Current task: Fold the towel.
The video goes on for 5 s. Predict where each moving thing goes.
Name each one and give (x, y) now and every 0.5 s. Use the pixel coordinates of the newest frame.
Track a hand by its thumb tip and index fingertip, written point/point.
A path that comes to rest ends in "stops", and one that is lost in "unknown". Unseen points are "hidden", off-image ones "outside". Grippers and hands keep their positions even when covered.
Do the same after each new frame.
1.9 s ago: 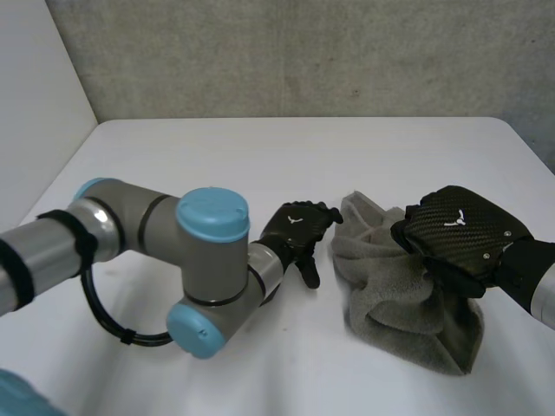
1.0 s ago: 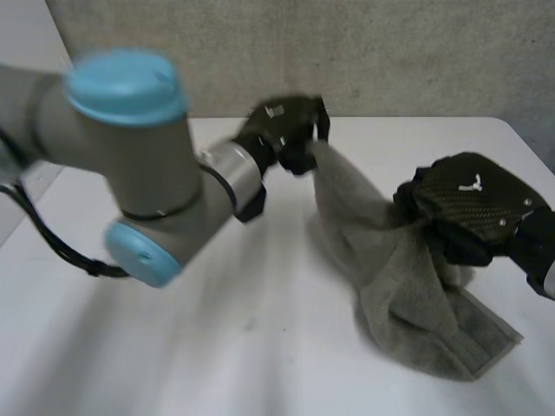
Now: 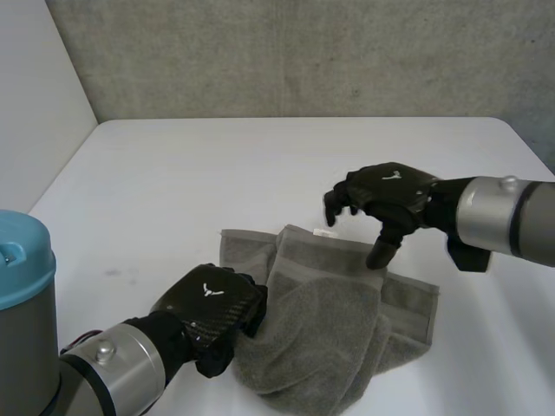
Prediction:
grey towel: (323, 314) (317, 242) (311, 170) (312, 146) (321, 194) (331, 242) (342, 287) (349, 303) (345, 302) (332, 272) (318, 243)
left robot hand: (224, 364)/(251, 333) (229, 258)/(251, 227) (234, 153)/(251, 122) (244, 122)/(259, 93) (261, 205)/(279, 177) (278, 287)/(298, 261) (324, 380)/(352, 353) (321, 267)/(379, 201) (323, 279)/(377, 250) (263, 227)/(304, 197) (204, 175)/(231, 145)
right robot hand: (373, 264)/(330, 224) (360, 204)/(327, 168) (348, 144)/(323, 113) (351, 132)/(332, 105) (379, 192)/(361, 170) (407, 251)/(389, 234) (468, 299)/(454, 288) (472, 302)/(456, 291) (466, 308)/(451, 298) (471, 261)/(457, 249) (476, 214)/(463, 200)

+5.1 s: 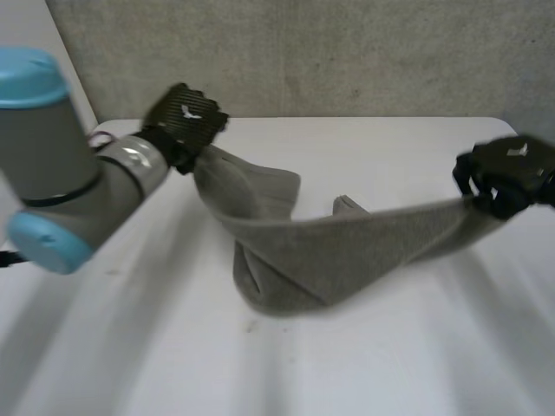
grey towel: (316, 237) (319, 187) (322, 136) (323, 106) (315, 156) (307, 207) (301, 249) (304, 252) (317, 250) (325, 247) (326, 247)
left robot hand: (193, 165)/(217, 134) (167, 118)/(186, 90) (142, 72)/(155, 46) (120, 53)/(130, 27) (116, 142)/(132, 107) (111, 232)/(133, 188) (109, 304)/(138, 252) (124, 309)/(158, 251) (146, 293)/(172, 255) (157, 275)/(176, 246) (156, 265)/(177, 226)
right robot hand: (477, 205)/(464, 191) (470, 138)/(456, 124) (462, 72)/(448, 57) (458, 34)/(443, 19) (465, 112)/(449, 98) (473, 189)/(454, 176) (478, 250)/(457, 238) (472, 247)/(454, 235) (469, 241)/(453, 228) (466, 239)/(450, 226) (462, 241)/(445, 227)

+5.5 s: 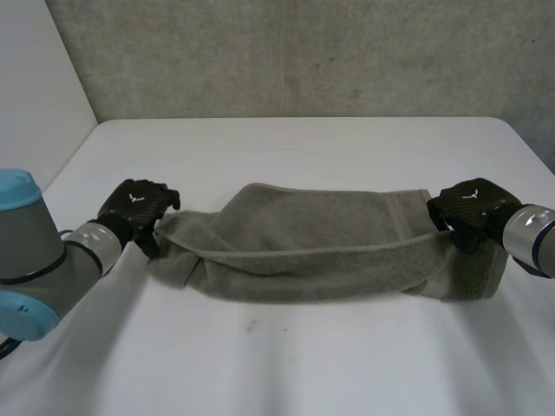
grey towel: (326, 246) (326, 246) (326, 246) (331, 212) (312, 222) (314, 194) (293, 190) (278, 210) (280, 211) (284, 211) (294, 221)
left robot hand: (154, 255)/(177, 207) (167, 251)/(190, 207) (170, 231)/(186, 211) (124, 176)/(143, 151) (57, 185)/(78, 159) (113, 128)/(126, 109) (120, 187)/(133, 169) (125, 250)/(140, 230) (134, 260)/(151, 232) (117, 248)/(135, 221) (89, 247)/(107, 223)
right robot hand: (458, 243)/(441, 229) (456, 245)/(439, 231) (459, 240)/(441, 224) (494, 172)/(476, 156) (508, 148)/(487, 134) (465, 88)/(446, 69) (430, 166)/(411, 150) (414, 241)/(395, 227) (422, 255)/(403, 241) (450, 241)/(432, 228) (489, 221)/(470, 208)

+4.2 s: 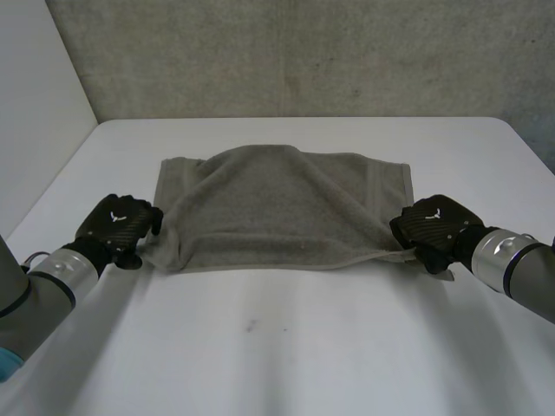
grey towel: (280, 211) (287, 211) (300, 232) (305, 236) (302, 225) (301, 225) (301, 228) (300, 231) (301, 230) (335, 236) (340, 242)
left robot hand: (137, 263)/(155, 233) (104, 237)/(121, 212) (82, 261)/(99, 238) (125, 225)/(140, 202) (147, 199)/(159, 178) (152, 213)/(166, 174) (156, 234)/(172, 175) (159, 256)/(178, 175) stops
right robot hand: (425, 261)/(406, 247) (467, 228)/(449, 215) (503, 220)/(483, 207) (454, 196)/(435, 179) (425, 184)/(408, 167) (437, 204)/(419, 187) (457, 231)/(437, 214) (476, 258)/(455, 241) (477, 256)/(462, 240) (503, 214)/(488, 199) (412, 212)/(391, 193)

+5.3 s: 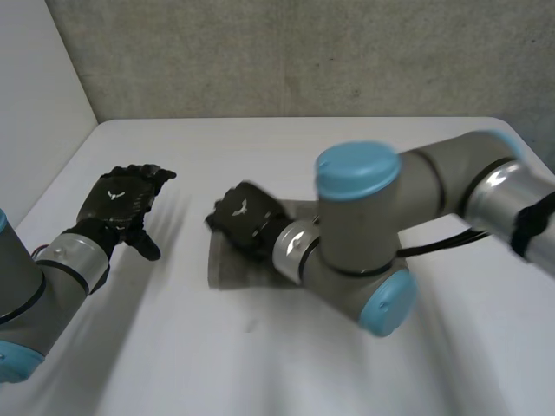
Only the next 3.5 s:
grey towel: (308, 244) (308, 244) (308, 243) (309, 244) (309, 244) (303, 244) (277, 242) (269, 250)
left robot hand: (157, 257)/(174, 175) (157, 257)/(174, 175) (159, 258)/(177, 175) (154, 235)/(167, 146) (155, 239)/(168, 149) (158, 238)/(172, 149) (157, 221)/(168, 130) (166, 204)/(173, 111)
right robot hand: (247, 255)/(214, 230) (340, 244)/(297, 192) (395, 249)/(373, 220) (288, 252)/(251, 221) (371, 250)/(345, 208) (379, 268)/(358, 242) (290, 240)/(256, 204) (277, 263)/(232, 203)

